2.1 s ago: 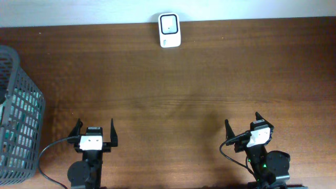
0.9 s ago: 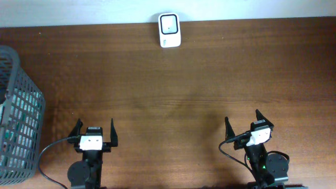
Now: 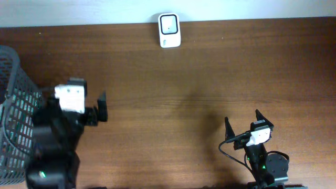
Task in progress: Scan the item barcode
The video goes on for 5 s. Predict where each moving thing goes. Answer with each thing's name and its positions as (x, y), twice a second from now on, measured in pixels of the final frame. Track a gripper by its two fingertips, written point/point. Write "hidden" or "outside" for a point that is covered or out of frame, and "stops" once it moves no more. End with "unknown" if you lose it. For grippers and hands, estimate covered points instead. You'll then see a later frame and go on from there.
large green flat pouch: (15, 129) (15, 129) (14, 127) (10, 116) (6, 106) (51, 101) (169, 103) (180, 119) stops
robot's left gripper: (68, 89)/(102, 91) outside/(34, 39) outside outside/(13, 130) (11, 132)/(11, 132) (38, 51)/(39, 51) (166, 99)/(166, 99) (130, 47)/(157, 55) outside outside/(14, 96) (17, 107)/(18, 106)

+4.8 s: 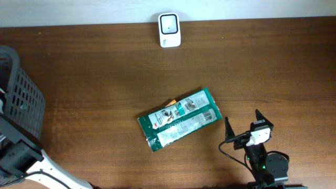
light teal wipes packet: hidden hidden (143, 78) (157, 96) stops
robot's left gripper: (9, 112)/(23, 98) outside (136, 85)/(136, 85) (140, 80)/(157, 82) outside outside outside/(2, 126) outside/(7, 137) outside outside outside

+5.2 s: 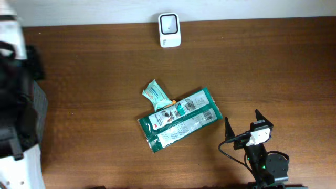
white tube with gold cap: hidden hidden (135, 91) (129, 87) stops
robot's left gripper: (2, 44)/(2, 44) (136, 79)/(136, 79) (142, 88)/(143, 88) (130, 64)/(156, 70) (73, 46)/(106, 45) outside outside outside outside outside/(18, 119) outside/(9, 117)

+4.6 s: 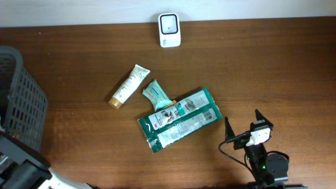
robot's left gripper: outside/(17, 117) outside (82, 53)/(101, 50) (170, 77)/(184, 81) (169, 70)/(192, 78) (68, 57)/(96, 55) (60, 61)/(89, 58) stops
robot's right gripper: (227, 118)/(254, 111) (227, 118)/(254, 111) (227, 118)/(254, 111) (227, 118)/(254, 111) (227, 118)/(254, 111) (227, 118)/(254, 111) (227, 118)/(254, 111) (222, 121)/(248, 112) (208, 103)/(229, 98) (205, 104)/(222, 101) (152, 111)/(166, 110)

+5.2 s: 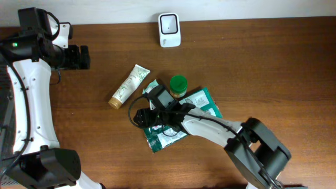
large green flat pouch: (180, 119) (183, 119) (191, 123) (192, 123) (195, 126) (194, 125) (193, 124) (197, 117) (197, 110) (189, 104) (192, 45)
small orange packet: hidden hidden hidden hidden (171, 110) (170, 110) (168, 110) (167, 110) (166, 110) (160, 110) (158, 111)
light teal wipes packet: (157, 96) (157, 96) (157, 96) (157, 96) (157, 96) (156, 95) (156, 95) (155, 94) (154, 94) (151, 93) (150, 93)
small jar with green lid: (178, 87) (178, 87) hidden (178, 87) (178, 87) (177, 86) (175, 86) (174, 86) (174, 86) (167, 83) (163, 82)
robot's right gripper: (136, 120)/(150, 117) (139, 113)/(152, 108) (176, 126)/(189, 122) (152, 130)/(164, 125) (175, 130)/(186, 127) (210, 110)/(222, 114) (205, 106)/(215, 110) (211, 89)/(217, 90) (205, 114)/(217, 117) (183, 98)/(190, 99) (202, 81)/(202, 81)

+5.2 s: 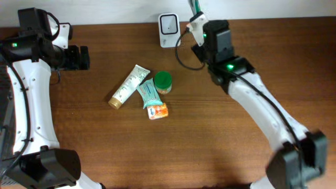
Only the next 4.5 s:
large green flat pouch: (195, 8) (199, 22) (236, 44) (252, 71) (245, 98) (244, 103) stops
small orange packet: (158, 111) (158, 111) (158, 111) (158, 111) (158, 111) (158, 111) (157, 112) (170, 110) stops
robot's right gripper: (206, 31)/(206, 31) (203, 29)/(203, 29) (229, 23)/(229, 23) (246, 94)/(248, 94) (208, 77)/(226, 76) (161, 111)/(171, 109) (161, 111)/(167, 111) (203, 93)/(203, 93) (167, 112)/(173, 111) (169, 110)/(175, 102)

